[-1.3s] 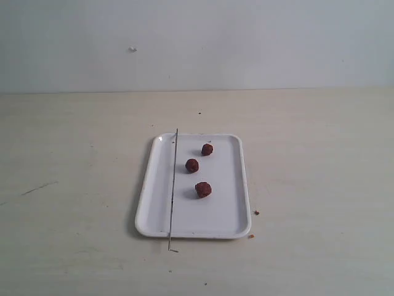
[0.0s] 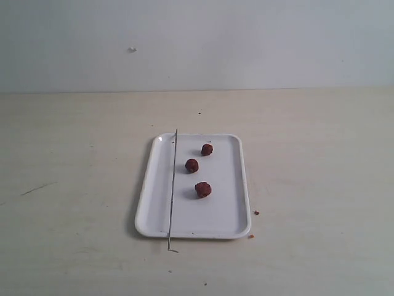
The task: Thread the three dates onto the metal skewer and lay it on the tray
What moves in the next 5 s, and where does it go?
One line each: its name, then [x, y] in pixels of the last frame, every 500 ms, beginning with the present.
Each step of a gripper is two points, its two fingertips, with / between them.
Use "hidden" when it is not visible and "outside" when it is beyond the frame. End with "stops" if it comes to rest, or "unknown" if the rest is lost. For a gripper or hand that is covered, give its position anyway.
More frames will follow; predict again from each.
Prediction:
thin metal skewer: [173, 189] [173, 189] [173, 189] [173, 189] [173, 189] [168, 183] [152, 164] [119, 179] [86, 226] [92, 220] [97, 210]
robot's left gripper: outside [147, 152]/[147, 153] [166, 189]/[185, 192] [165, 190]/[189, 193] [164, 198]/[187, 201] [173, 199]/[174, 199] [156, 164]/[157, 165] [119, 188]/[121, 189] [83, 237]/[84, 238] [83, 249]/[84, 250] [86, 218]/[86, 220]

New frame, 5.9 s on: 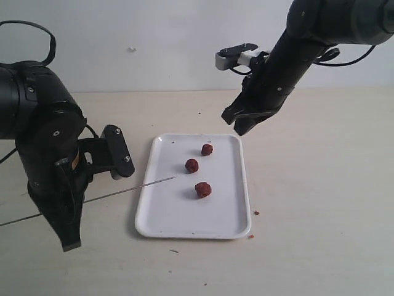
thin metal skewer: [75, 204] [61, 212] [52, 201] [46, 191] [47, 191] [47, 191] [47, 192] [54, 193] [63, 195] [91, 185] [118, 168]
dark red date: [203, 189] [203, 189] [203, 189] [203, 189] [203, 189] [203, 189] [204, 189] [204, 178] [205, 165] [195, 110] [193, 78]
robot's left gripper: [65, 215]/[66, 217] [50, 223]/[50, 225] [19, 228]/[20, 230] [27, 206]/[28, 207] [28, 206]/[29, 208] [29, 207]/[30, 208] [30, 207]/[30, 209] [30, 207]/[30, 209] [44, 214]/[45, 216] [94, 199]/[95, 200] [116, 182]/[117, 183]
robot's right gripper: [241, 132]/[241, 132] [225, 146]/[225, 146] [201, 168]/[215, 163] [185, 187]/[212, 180] [189, 195]/[216, 188] [185, 195]/[212, 188] [186, 196]/[213, 189] [194, 196]/[209, 193] [197, 169]/[212, 166] [176, 112]/[191, 113] [184, 79]/[198, 84]

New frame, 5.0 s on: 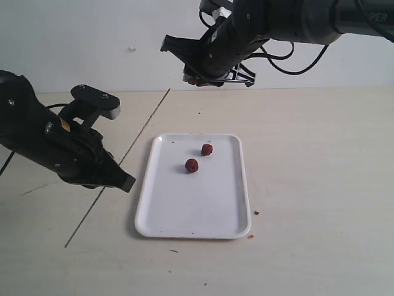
thin metal skewer: [118, 168] [124, 164] [130, 161] [131, 158] [132, 159] [132, 158] [132, 157] [137, 144] [144, 125] [142, 123] [130, 135]
dark red date: [193, 78] [186, 76] [180, 74] [178, 74] [177, 73] [176, 73] [176, 74] [169, 76] [162, 80] [160, 87] [152, 103]
robot's left gripper: [116, 182]/[117, 183] [125, 178]/[126, 179] [129, 178]/[130, 179] [130, 173]/[131, 174] [130, 174]/[131, 175] [130, 174]/[131, 175] [130, 173]/[132, 173] [133, 166]/[134, 166] [147, 133]/[148, 133] [146, 132]/[147, 133] [130, 153]/[131, 153]
robot's right gripper: [184, 79]/[198, 84] [180, 71]/[193, 78] [173, 71]/[186, 78] [169, 72]/[183, 79] [168, 72]/[181, 79] [167, 70]/[181, 78] [167, 73]/[181, 80] [160, 75]/[174, 83] [148, 79]/[164, 85] [138, 73]/[174, 85] [159, 30]/[197, 42]

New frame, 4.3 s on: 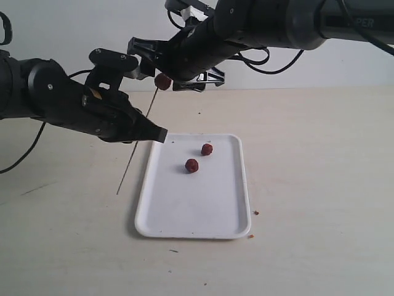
thin metal skewer: [147, 118] [135, 130] [123, 142] [88, 152] [74, 152] [67, 149] [60, 147] stops
dark red date: [163, 81] [155, 97] [147, 112] [116, 121] [102, 120] [94, 117] [85, 114] stops
robot's left gripper: [146, 132]/[148, 133] [134, 140]/[135, 140] [123, 159]/[124, 160] [97, 171]/[98, 172] [58, 160]/[59, 161] [58, 159]/[59, 159] stops
robot's right gripper: [138, 76]/[173, 88] [142, 46]/[179, 58] [200, 60]/[237, 54] [216, 122]/[247, 110] [189, 158]/[215, 147] [170, 161]/[195, 151] [176, 169]/[200, 159] [179, 178]/[203, 167] [181, 175]/[201, 166] [182, 173]/[198, 166] [184, 174]/[199, 168]

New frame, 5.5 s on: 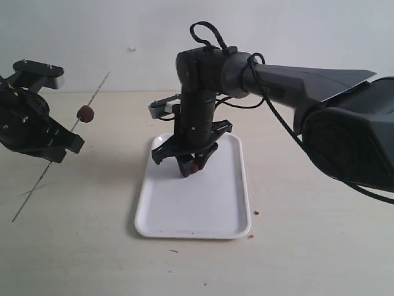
thin metal skewer: [61, 147] [61, 147] [62, 146] [86, 154] [110, 162] [112, 162] [116, 151] [116, 150] [117, 149] [118, 146] [119, 144]
dark red date: [86, 114] [86, 114] [86, 113] [110, 120] [134, 126] [137, 131] [137, 120] [137, 120] [138, 118] [137, 115] [137, 113]
robot's left gripper: [61, 158]/[62, 158] [61, 158]/[62, 158] [61, 157]/[62, 157] [67, 158]/[68, 159] [111, 174]/[112, 174] [112, 174]/[113, 175] [115, 164]/[116, 165] [115, 163]/[117, 164] [116, 162]/[117, 163] stops
robot's right gripper: [183, 175]/[200, 167] [183, 180]/[200, 165] [188, 176]/[196, 168] [190, 123]/[202, 119] [154, 74]/[165, 79] [157, 70]/[168, 75] [158, 71]/[169, 75] [157, 70]/[168, 74] [154, 68]/[166, 73] [152, 69]/[163, 74] [149, 69]/[161, 73]

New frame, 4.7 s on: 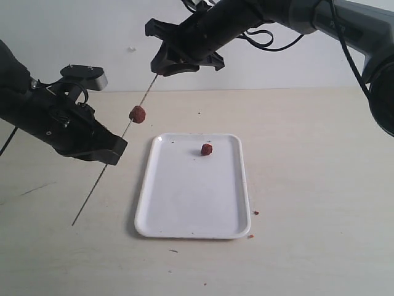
thin metal skewer: [118, 146] [119, 143] [119, 136] [119, 126] [119, 116] [117, 115] [113, 122] [104, 129] [87, 136] stops
dark red date: [137, 114] [137, 112] [136, 107] [134, 100] [132, 93] [129, 94] [126, 103] [118, 110] [102, 116] stops
dark red date: hidden hidden hidden hidden [134, 76] [132, 81] [130, 90] [123, 98] [107, 104] stops
robot's left gripper: [117, 159]/[118, 159] [117, 158]/[119, 159] [119, 150]/[120, 151] [120, 130]/[122, 131] [120, 122]/[122, 123] [120, 125]/[121, 126] [119, 130]/[120, 130] [105, 143]/[107, 143] [87, 148]/[88, 148] stops
robot's right gripper: [151, 68]/[162, 73] [149, 70]/[160, 74] [147, 71]/[157, 75] [129, 79]/[140, 82] [119, 76]/[144, 81] [121, 69]/[146, 75] [132, 45]/[160, 49] [205, 76]/[235, 71] [204, 136]/[223, 122] [206, 150]/[213, 131] [203, 161]/[210, 142]

